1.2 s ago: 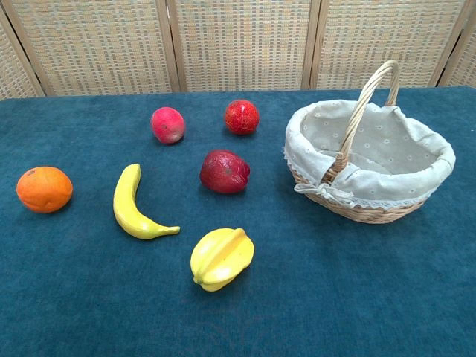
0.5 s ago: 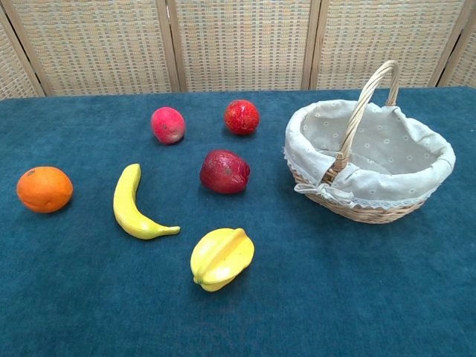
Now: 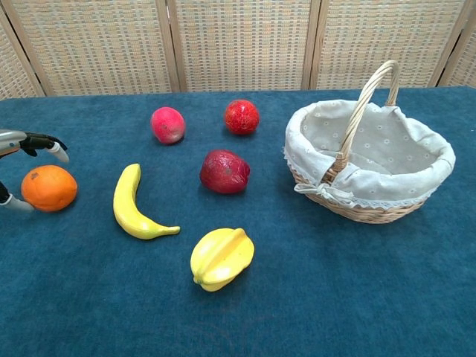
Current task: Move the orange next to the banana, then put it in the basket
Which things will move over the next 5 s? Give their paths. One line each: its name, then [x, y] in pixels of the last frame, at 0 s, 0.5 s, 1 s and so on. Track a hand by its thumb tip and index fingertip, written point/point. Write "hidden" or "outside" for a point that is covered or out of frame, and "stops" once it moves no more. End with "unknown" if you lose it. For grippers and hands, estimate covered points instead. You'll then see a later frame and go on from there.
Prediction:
orange: [49, 188] [63, 166] [150, 216] [158, 236] [170, 232] [174, 231] [174, 231] [174, 231] [174, 231] [174, 231] [170, 229]
left robot hand: [33, 208]/[68, 161] [55, 190]/[82, 147] [126, 243]/[179, 199] [133, 258]/[197, 212] [110, 215]/[175, 137] outside outside outside outside outside outside
right robot hand: outside outside outside outside outside outside outside [347, 147]/[256, 67] [216, 189]/[137, 143] [195, 234]/[134, 195] [183, 249]/[136, 215]

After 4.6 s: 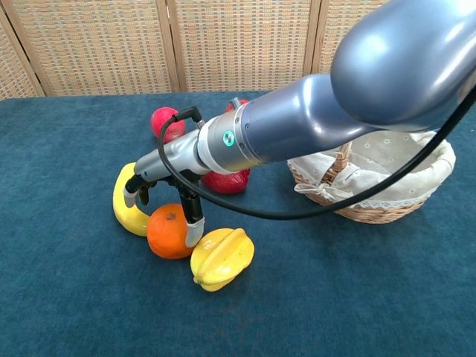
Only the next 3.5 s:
orange: [174, 231] [169, 229] [169, 145] [293, 36] [405, 35] [426, 76] [375, 141] [332, 162]
yellow star fruit: [222, 259] [231, 257] stops
right robot hand: [189, 245]/[129, 206] [181, 250]/[138, 218] [179, 171]/[143, 134] [306, 49]/[266, 30] [418, 52]/[375, 26] [435, 106]/[394, 58] [429, 121]/[385, 70] [433, 40]/[410, 15]

